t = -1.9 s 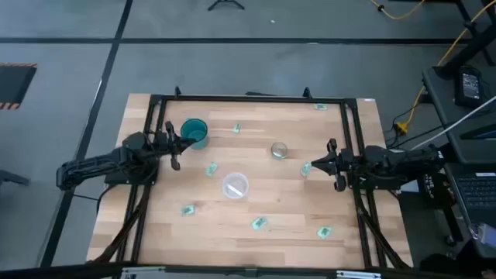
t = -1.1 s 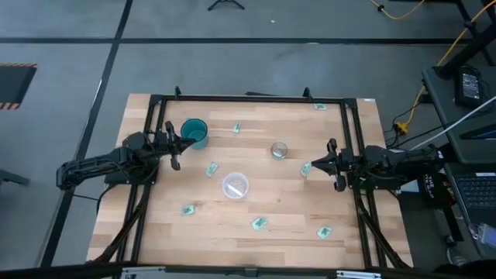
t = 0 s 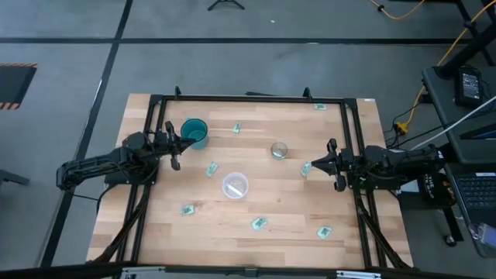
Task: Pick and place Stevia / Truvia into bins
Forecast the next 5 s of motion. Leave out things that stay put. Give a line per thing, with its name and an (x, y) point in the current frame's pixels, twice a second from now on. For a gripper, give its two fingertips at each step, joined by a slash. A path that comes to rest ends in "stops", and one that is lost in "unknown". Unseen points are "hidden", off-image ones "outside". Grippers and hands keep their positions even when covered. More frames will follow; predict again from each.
robot's left gripper: (196, 140)/(196, 141) (196, 140)/(196, 141) (196, 140)/(196, 141) (196, 140)/(196, 141) (196, 140)/(196, 141) (196, 140)/(196, 141) (196, 140)/(196, 141) (196, 140)/(196, 140) (194, 138)/(194, 138) (197, 139)/(197, 139) (207, 142)/(207, 142)
robot's right gripper: (312, 165)/(312, 164) (312, 165)/(312, 164) (312, 165)/(312, 164) (312, 165)/(312, 164) (312, 165)/(312, 164) (312, 165)/(312, 163) (312, 164)/(312, 162) (312, 158)/(312, 156) (319, 141)/(320, 140) (315, 143)/(315, 143) (305, 146)/(305, 146)

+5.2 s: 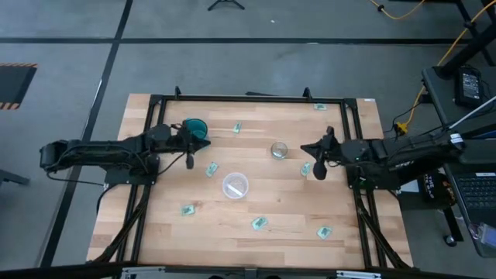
robot's left gripper: (211, 143)/(211, 144) (219, 159)/(219, 159) (222, 157)/(222, 157) (222, 150)/(222, 151) stops
robot's right gripper: (300, 149)/(301, 148) (295, 167)/(295, 167) (306, 166)/(306, 165) (306, 167)/(309, 162) (302, 167)/(310, 159) (300, 170)/(309, 162) (300, 174)/(309, 168) (299, 176)/(309, 170) (298, 173)/(307, 169) (298, 172)/(307, 168) (302, 171)/(305, 170)

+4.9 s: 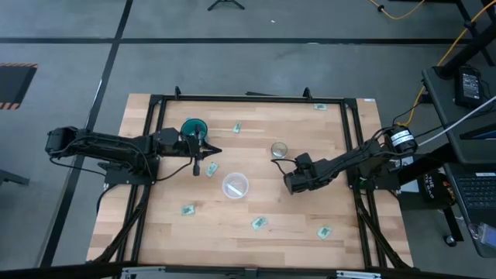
green sweetener packet: hidden hidden hidden hidden hidden (287, 161) (285, 157) (281, 155) (279, 153) stops
robot's right gripper: (301, 171)/(305, 169) (304, 171)/(304, 170) (301, 169)/(301, 169) (300, 161)/(300, 161) (296, 162)/(296, 162) (288, 167)/(288, 167) (288, 163)/(288, 163) (284, 160)/(284, 160) stops

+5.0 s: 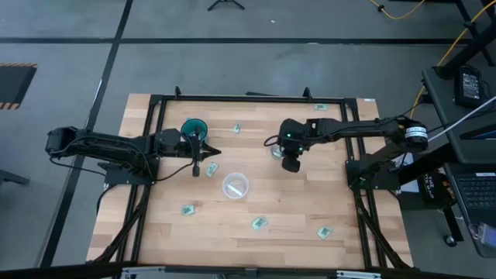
robot's left gripper: (221, 152)/(221, 152) (221, 152)/(221, 152) (221, 152)/(221, 152) (221, 152)/(221, 152) (221, 152)/(221, 152) (221, 152)/(221, 152) (221, 152)/(221, 152) (221, 150)/(221, 152) (221, 142)/(221, 152) (219, 145)/(220, 153) (218, 155)/(220, 164)
robot's right gripper: (283, 156)/(283, 156) (279, 152)/(279, 152) (278, 153)/(278, 153) (278, 154)/(278, 152) (280, 154)/(281, 150) (281, 145)/(282, 142) (280, 148)/(280, 148) stops

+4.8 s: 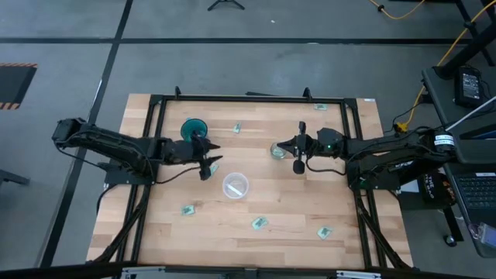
green sweetener packet: (212, 169) (212, 169) (212, 169) (212, 169) (212, 169) hidden hidden hidden (229, 173) (233, 179) (235, 183)
robot's left gripper: (221, 148)/(223, 157) (209, 160)/(212, 168) (206, 160)/(210, 166) (208, 164)/(213, 171) (207, 166)/(213, 173) (207, 170)/(212, 175) (209, 173)/(210, 175) (213, 173)/(214, 174) (225, 173)/(226, 175) (231, 180)/(231, 181) (235, 183)/(236, 184)

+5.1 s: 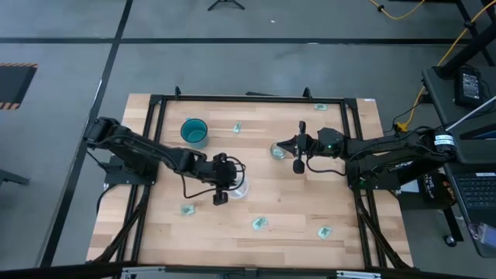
robot's left gripper: (236, 183)/(236, 184) (236, 184)/(236, 185) (235, 186)/(235, 188) (235, 184)/(235, 189) (235, 181)/(234, 186) (227, 181)/(227, 184) (220, 193)/(219, 196) (193, 208)/(193, 210) (192, 208)/(192, 211) (187, 204)/(189, 213) (181, 207)/(184, 216)

